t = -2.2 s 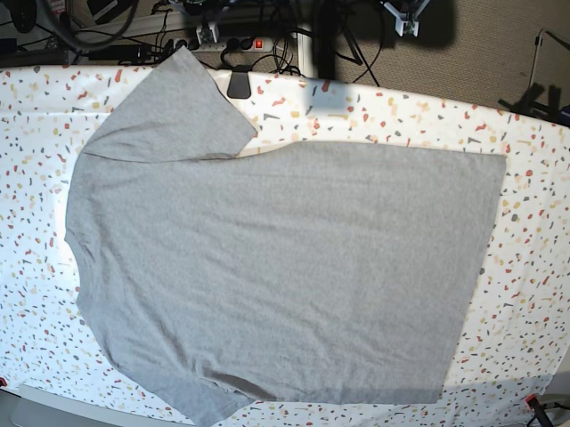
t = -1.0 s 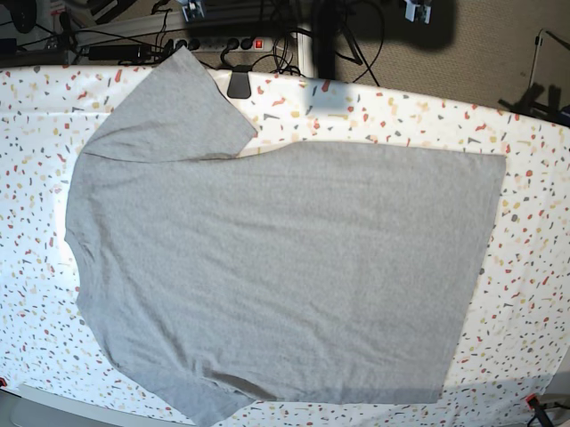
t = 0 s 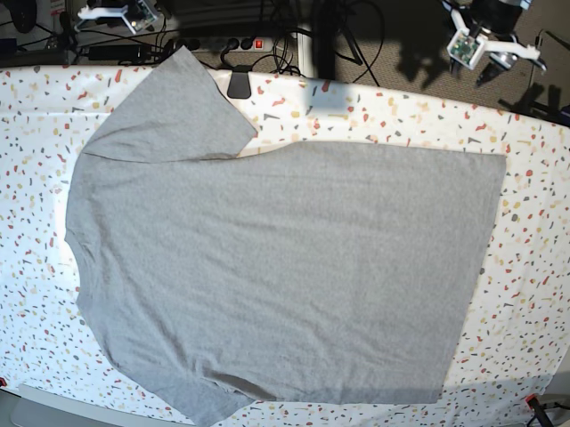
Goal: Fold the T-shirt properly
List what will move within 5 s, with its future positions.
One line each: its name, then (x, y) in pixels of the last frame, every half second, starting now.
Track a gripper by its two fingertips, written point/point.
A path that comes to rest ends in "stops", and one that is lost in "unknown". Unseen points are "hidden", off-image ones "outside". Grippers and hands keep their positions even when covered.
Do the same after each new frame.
robot's left gripper: (478, 90)/(460, 77) (489, 156)/(476, 139) (507, 173)/(496, 157) (488, 172)/(478, 153) (488, 176)/(479, 158) (477, 156)/(477, 155) (477, 156)/(476, 155) (473, 156)/(472, 155) (473, 156)/(472, 155) (482, 148)/(481, 147) (476, 114)/(475, 113)
robot's right gripper: (181, 18)/(164, 32) (147, 72)/(130, 89) (142, 77)/(126, 93) (136, 89)/(119, 106) (137, 88)/(119, 103) (134, 83)/(111, 110) (122, 85)/(109, 112) (143, 91)/(134, 119) (148, 101)/(148, 102) (141, 107)/(140, 109) (121, 52)/(120, 54)

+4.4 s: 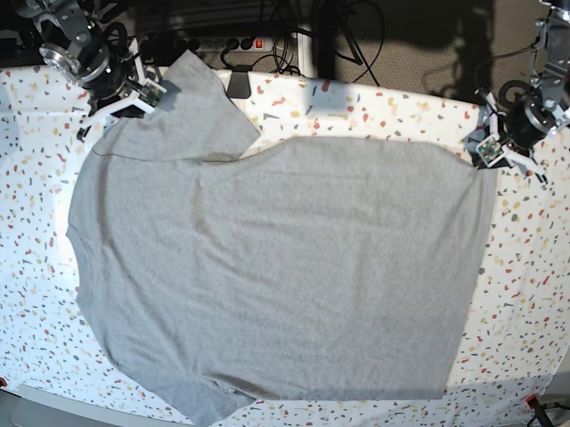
grey T-shirt: (273, 254) (269, 249) (266, 244) (263, 239) (263, 247) (263, 255) (263, 262) stops
robot's left gripper: (477, 154)/(477, 153) (479, 125)/(479, 124) (500, 130)/(500, 129) (509, 188)/(509, 188) (501, 224)/(500, 223) (487, 237)/(486, 237) (488, 234)/(487, 233) (513, 246)/(499, 233) (503, 187)/(492, 171) (483, 186)/(472, 170) (466, 177)/(465, 176)
robot's right gripper: (147, 109)/(147, 111) (124, 61)/(123, 63) (111, 64)/(110, 66) (99, 145)/(98, 146) (103, 182)/(101, 183) (111, 216)/(110, 216) (121, 225)/(120, 226) (109, 217)/(94, 229) (130, 176)/(117, 192) (127, 174)/(113, 190) (113, 161)/(99, 176)

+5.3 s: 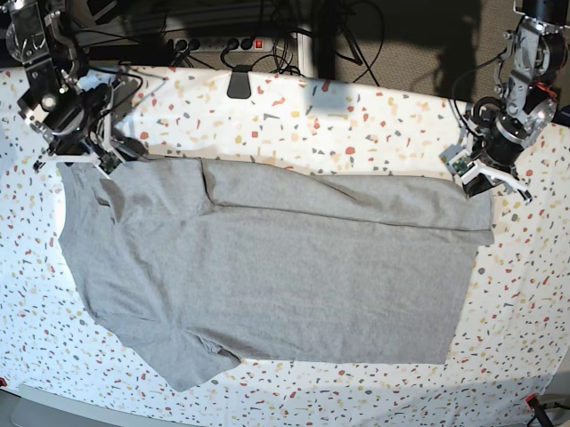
grey T-shirt: (263, 262) (263, 262) (263, 262) (263, 262) (263, 259) (265, 240) (266, 219) (268, 199) (269, 187) stops
robot's left gripper: (466, 177)/(465, 175) (466, 177)/(465, 175) (466, 177)/(465, 176) (466, 177)/(465, 176) (467, 180)/(467, 179) (495, 169)/(494, 168) (499, 125)/(499, 124) (517, 133)/(503, 114) (554, 155)/(541, 136) (522, 250)/(502, 237) (510, 312)/(492, 311)
robot's right gripper: (109, 138)/(96, 153) (110, 140)/(97, 155) (111, 129)/(96, 150) (110, 130)/(94, 153) (92, 137)/(91, 139) (99, 109)/(98, 111) (106, 51)/(105, 53) (114, 38)/(98, 55) (126, 71)/(108, 90) (120, 147)/(99, 160) (140, 219)/(119, 229)

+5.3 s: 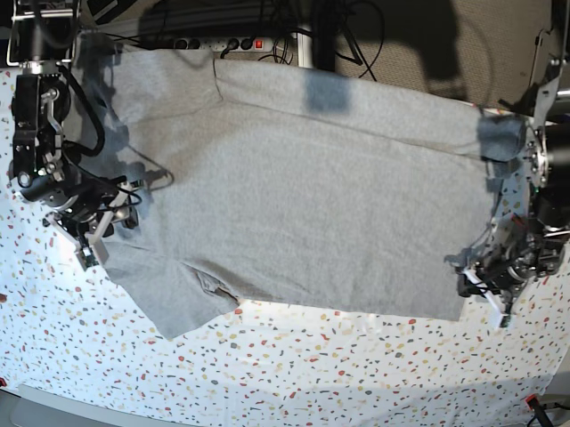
grey T-shirt: (269, 187) (269, 187) (269, 187) (269, 187) (269, 187) (269, 187) (269, 187) (269, 187) (268, 190) (264, 203) (265, 198)
robot's left gripper: (481, 292)/(463, 290) (484, 297)/(465, 296) (475, 282)/(456, 280) (461, 289)/(460, 289) (454, 281)/(452, 281) (453, 278)/(452, 277) (453, 279)/(452, 279) (453, 279)/(452, 279) (453, 302)/(452, 302) (456, 303)/(454, 303) (447, 291)/(445, 290)
robot's right gripper: (141, 232)/(121, 241) (141, 230)/(120, 239) (141, 230)/(120, 239) (140, 237)/(120, 246) (122, 288)/(99, 289) (113, 273)/(91, 276) (110, 257)/(93, 260) (108, 256)/(107, 256) (93, 294)/(92, 294) (103, 278)/(102, 278) (110, 240)/(109, 241)

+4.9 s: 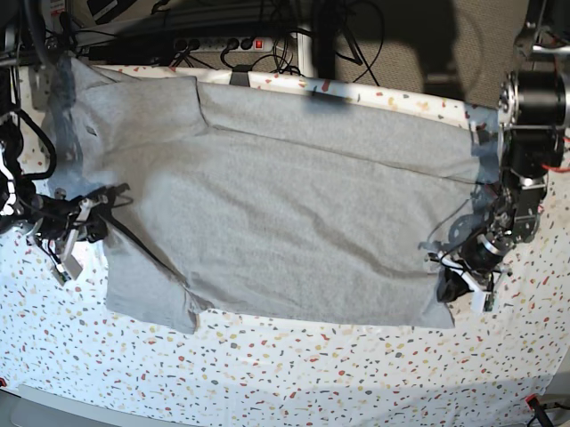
grey T-shirt: (265, 201) (266, 186) (267, 171) (267, 159) (267, 152) stops
robot's left gripper: (442, 295)/(441, 295) (460, 293)/(459, 292) (474, 274)/(472, 273) (496, 251)/(495, 251) (502, 223)/(501, 222) (527, 221)/(505, 216) (508, 240)/(487, 237) (477, 240)/(455, 237) stops
robot's right gripper: (113, 240)/(112, 241) (83, 236)/(81, 237) (68, 210)/(66, 211) (58, 188)/(57, 189) (72, 160)/(71, 160) (78, 175)/(52, 177) (93, 249)/(65, 251) (132, 254)/(107, 256) (147, 235)/(126, 238) (137, 235)/(136, 235) (127, 246)/(126, 246)

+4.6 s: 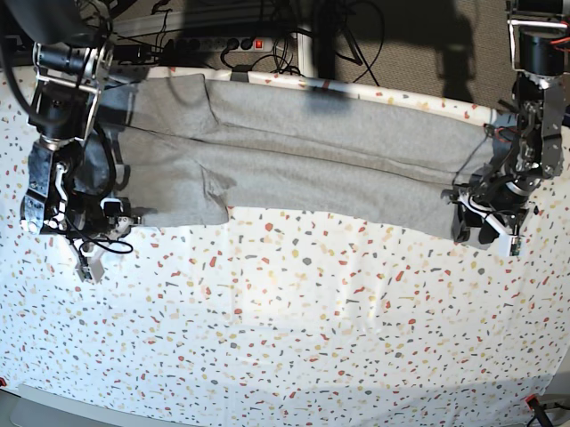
robot's left gripper: (477, 239)/(455, 236) (477, 239)/(455, 236) (477, 239)/(455, 236) (477, 239)/(455, 236) (477, 239)/(455, 236) (477, 239)/(455, 236) (477, 238)/(455, 236) (477, 238)/(455, 236) (489, 235)/(468, 231) (510, 207)/(490, 202) (490, 191)/(473, 188)
robot's right gripper: (133, 236)/(132, 236) (128, 241)/(122, 242) (143, 230)/(120, 233) (159, 227)/(147, 228) (157, 234)/(155, 235) (189, 192)/(187, 193) (230, 163)/(228, 164) (238, 146)/(233, 149) (209, 170)/(191, 176) (130, 177)/(112, 176) (130, 175)/(112, 174)

